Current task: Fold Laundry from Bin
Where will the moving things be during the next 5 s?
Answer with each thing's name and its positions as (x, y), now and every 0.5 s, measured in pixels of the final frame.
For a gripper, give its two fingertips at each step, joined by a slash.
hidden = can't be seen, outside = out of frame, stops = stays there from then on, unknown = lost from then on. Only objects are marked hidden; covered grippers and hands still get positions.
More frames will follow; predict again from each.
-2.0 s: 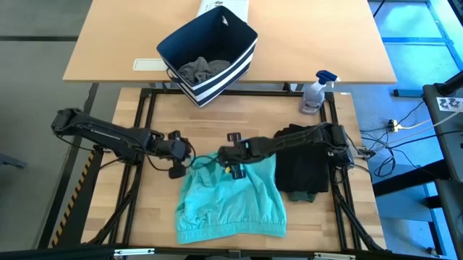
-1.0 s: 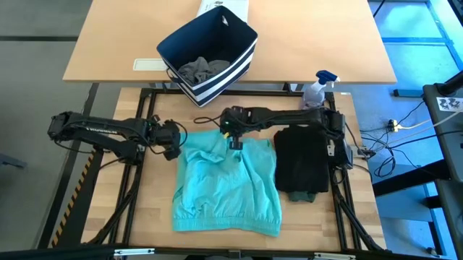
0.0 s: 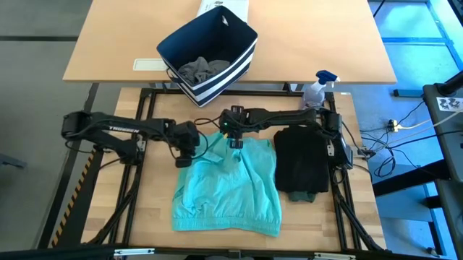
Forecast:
turquoise shorts: (226, 183) (226, 183) (226, 183) (226, 183) (226, 183) (226, 183) (226, 183) (224, 179) (222, 176) stops
robot's left gripper: (195, 150)/(195, 155) (198, 157)/(197, 161) (199, 150)/(199, 150) (204, 149)/(204, 153) (205, 153)/(203, 161) (204, 155)/(204, 155) (199, 143)/(199, 143) (189, 129)/(189, 129) (178, 128)/(178, 128) (185, 126)/(187, 130) (194, 154)/(194, 160)
robot's right gripper: (231, 131)/(231, 125) (231, 132)/(231, 126) (231, 132)/(231, 126) (229, 133)/(229, 127) (229, 133)/(230, 127) (230, 133)/(230, 127) (230, 133)/(230, 127) (232, 133)/(232, 127) (232, 134)/(232, 128) (235, 134)/(235, 129) (242, 146)/(242, 140)

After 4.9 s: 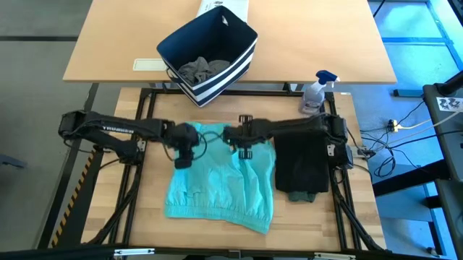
turquoise shorts: (221, 176) (221, 176) (214, 173) (206, 171) (200, 170) (200, 173) (194, 175) (194, 176) (197, 178) (199, 180) (201, 182)
robot's left gripper: (194, 147)/(194, 153) (192, 174)/(192, 180) (179, 181)/(179, 186) (163, 156)/(165, 161) (206, 184)/(206, 190) (206, 198)/(205, 203) (174, 195)/(174, 201) (194, 188)/(194, 193) (195, 202)/(194, 207) (198, 211)/(197, 216) (211, 195)/(210, 201)
robot's right gripper: (242, 140)/(242, 134) (240, 170)/(240, 163) (247, 183)/(247, 177) (237, 194)/(236, 188) (234, 175)/(234, 168) (255, 157)/(257, 151) (257, 166)/(258, 160) (248, 181)/(249, 175) (262, 190)/(262, 184) (263, 189)/(264, 183) (251, 166)/(252, 160)

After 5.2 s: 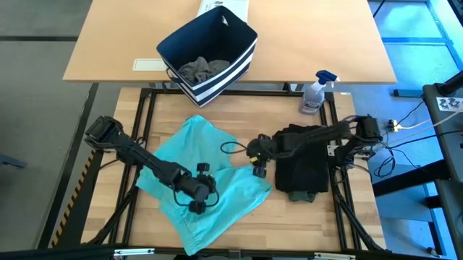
robot's left gripper: (214, 188)/(214, 194) (217, 187)/(216, 193) (217, 187)/(216, 193) (217, 181)/(217, 187) (217, 175)/(217, 180) (212, 204)/(210, 209) (196, 227)/(194, 232) (205, 245)/(202, 251) (213, 242)/(206, 257) (213, 238)/(205, 252) (206, 242)/(200, 257)
robot's right gripper: (251, 164)/(252, 158) (247, 172)/(247, 167) (246, 162)/(246, 162) (257, 165)/(257, 165) (262, 166)/(262, 164) (262, 172)/(262, 165) (261, 197)/(260, 189) (264, 204)/(261, 196) (263, 209)/(260, 201) (258, 206)/(253, 192) (260, 203)/(254, 191)

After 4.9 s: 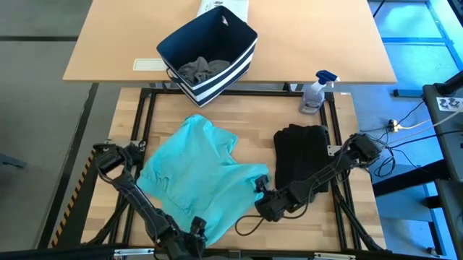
turquoise shorts: (202, 181) (202, 181) (202, 178) (202, 178) (203, 182) (206, 190) (210, 198) (208, 199) (205, 197) stops
robot's left gripper: (207, 241)/(199, 256) (205, 239)/(203, 255) (201, 233)/(201, 241) (196, 242)/(196, 242) (195, 241)/(195, 242) (193, 259)/(193, 259) (184, 240)/(184, 241) (158, 215)/(158, 215) (154, 212)/(155, 213) (150, 212)/(151, 215) (149, 198)/(153, 209)
robot's right gripper: (260, 203)/(254, 191) (257, 202)/(252, 189) (257, 197)/(253, 186) (259, 186)/(258, 185) (260, 192)/(260, 191) (272, 205)/(272, 205) (264, 179)/(264, 179) (240, 152)/(240, 152) (235, 153)/(235, 153) (235, 156)/(234, 149) (235, 162)/(233, 151)

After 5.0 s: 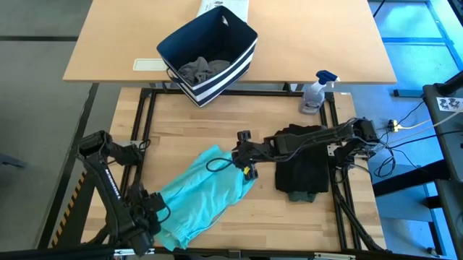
turquoise shorts: (201, 198) (201, 198) (200, 198) (200, 197) (198, 197) (199, 193) (203, 191) (203, 191) (203, 191) (210, 184) (213, 181)
robot's left gripper: (149, 198)/(153, 209) (163, 200)/(166, 212) (164, 197)/(166, 205) (161, 190)/(164, 198) (180, 210)/(182, 218) (188, 219)/(188, 227) (214, 203)/(213, 211) (193, 205)/(194, 214) (186, 205)/(188, 213) (211, 206)/(212, 215) (213, 229)/(212, 239)
robot's right gripper: (235, 162)/(233, 151) (230, 181)/(226, 174) (219, 164)/(218, 163) (218, 146)/(218, 146) (236, 182)/(236, 182) (244, 167)/(244, 167) (239, 137)/(239, 137) (234, 174)/(234, 174) (235, 177)/(235, 177) (238, 153)/(238, 153) (237, 180)/(237, 180)

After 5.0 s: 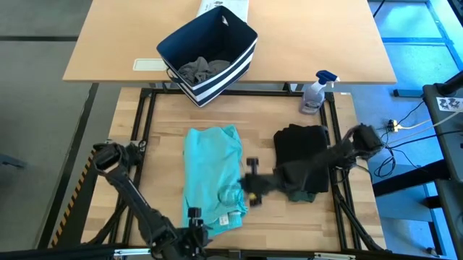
turquoise shorts: (213, 181) (213, 181) (213, 181) (213, 181) (213, 181) (213, 176) (214, 168) stops
robot's left gripper: (213, 229)/(212, 239) (213, 236)/(212, 246) (223, 219)/(224, 228) (223, 212)/(225, 221) (222, 205)/(224, 213) (227, 191)/(228, 198) (232, 177)/(232, 177) (233, 180)/(233, 180) (237, 186)/(237, 187) (234, 197)/(234, 197) (234, 197)/(234, 197)
robot's right gripper: (237, 180)/(237, 180) (236, 218)/(234, 213) (238, 226)/(235, 211) (235, 222)/(233, 208) (235, 222)/(234, 208) (237, 224)/(235, 209) (241, 203)/(244, 189) (245, 205)/(247, 192) (242, 191)/(247, 178) (237, 186)/(242, 173) (234, 189)/(236, 182)

